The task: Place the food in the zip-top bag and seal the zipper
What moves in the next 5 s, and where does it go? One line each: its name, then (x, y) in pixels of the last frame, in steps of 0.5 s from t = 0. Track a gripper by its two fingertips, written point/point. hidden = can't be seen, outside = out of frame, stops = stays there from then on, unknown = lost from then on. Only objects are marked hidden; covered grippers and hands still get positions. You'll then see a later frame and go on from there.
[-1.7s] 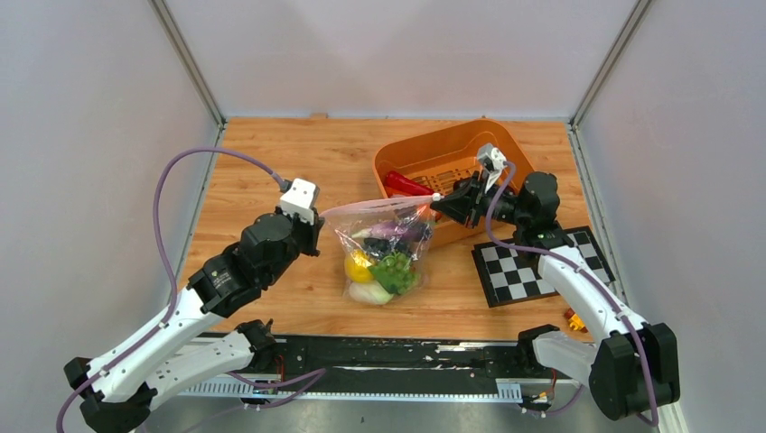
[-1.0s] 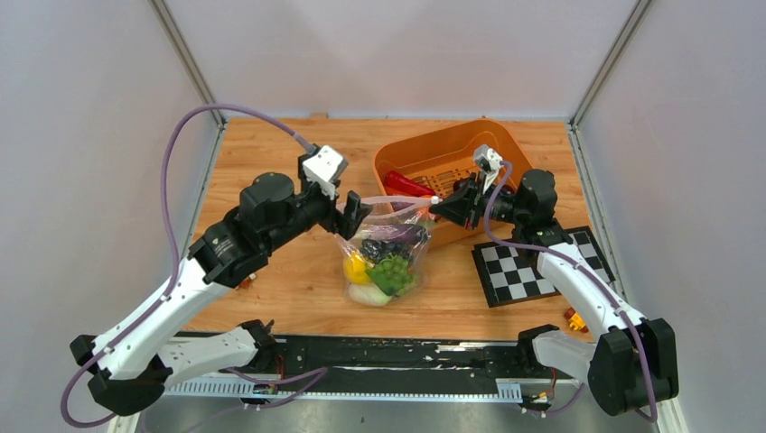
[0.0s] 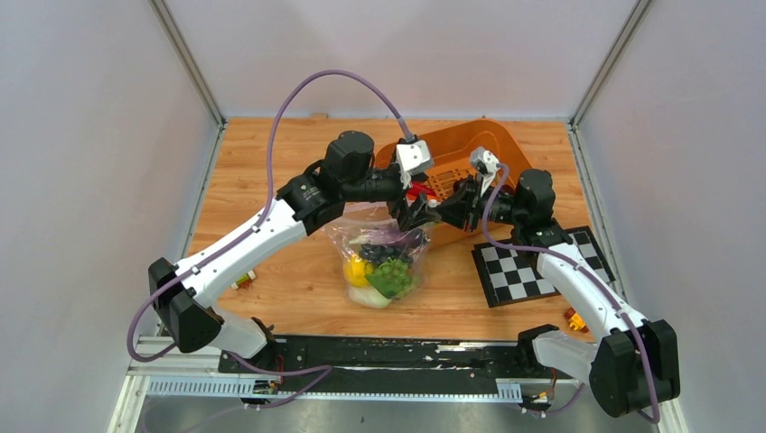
robot's left gripper: (428, 180)/(439, 216) (436, 192)/(441, 216) (430, 199)/(434, 211) (431, 205)/(432, 210) (432, 208)/(432, 208) (425, 208)/(425, 209) (414, 211)/(415, 212) (418, 215)/(419, 216) (412, 213)/(412, 215) (399, 214)/(399, 215) (382, 213)/(383, 214)
robot's right gripper: (427, 211)/(427, 211) (427, 213)/(427, 212) (427, 214)/(427, 213) (427, 214)/(427, 213) (427, 214)/(427, 214) (426, 213)/(427, 213) (426, 216)/(427, 214) (417, 224)/(418, 219) (416, 219)/(416, 218) stops

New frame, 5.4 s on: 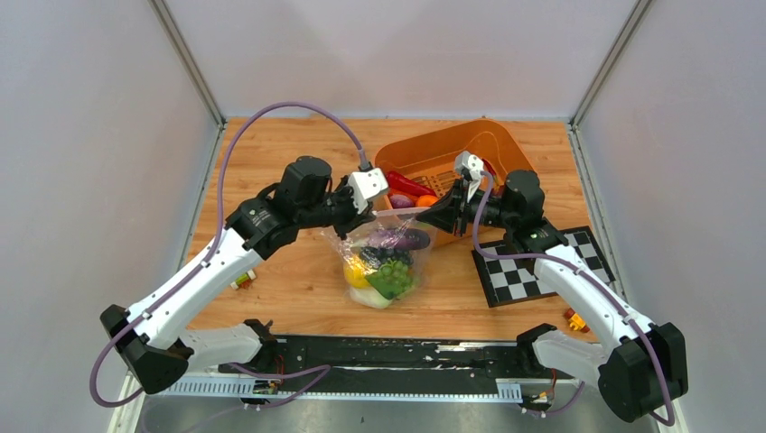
clear zip-top bag of toy food: (382, 255) (382, 254) (382, 252) (382, 251) (379, 249) (369, 252) (336, 232) (318, 205) (332, 224) (346, 249) (350, 265)
robot's left gripper: (372, 215)/(372, 216) (351, 215)/(352, 216) (331, 218)/(332, 219) (317, 219)/(318, 220) (307, 213)/(316, 224) (280, 184)/(314, 213) (221, 174)/(269, 182) (209, 177)/(258, 180) (237, 172)/(283, 179) (265, 179)/(307, 189) (295, 224)/(330, 231)
robot's right gripper: (417, 215)/(417, 214) (417, 214)/(417, 213) (417, 213)/(417, 213) (417, 213)/(417, 213) (416, 213)/(416, 213) (394, 221)/(394, 221) (349, 188)/(349, 188) (334, 170)/(334, 169) (355, 227)/(354, 225) (365, 269)/(363, 263) (365, 248)/(368, 242)

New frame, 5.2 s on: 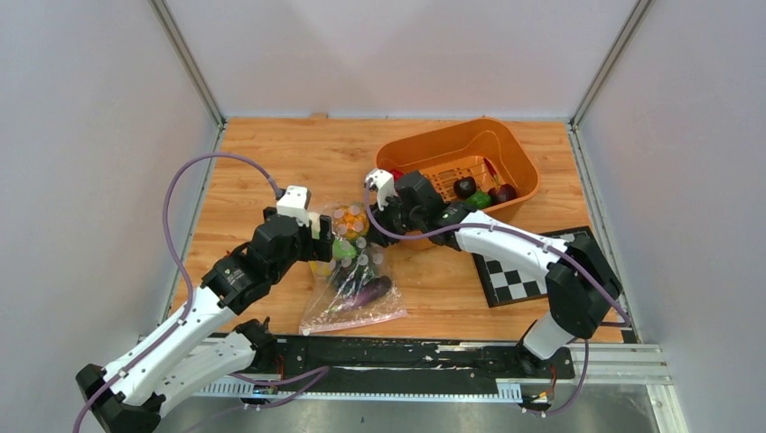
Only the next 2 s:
robot's left gripper: (296, 230)/(331, 235) (296, 230)/(331, 233) (271, 207)/(308, 207) (257, 198)/(294, 195) (239, 207)/(272, 193)
robot's right gripper: (368, 237)/(373, 231) (378, 221)/(388, 213) (403, 173)/(437, 153) (467, 169)/(505, 169) (481, 180)/(518, 180)

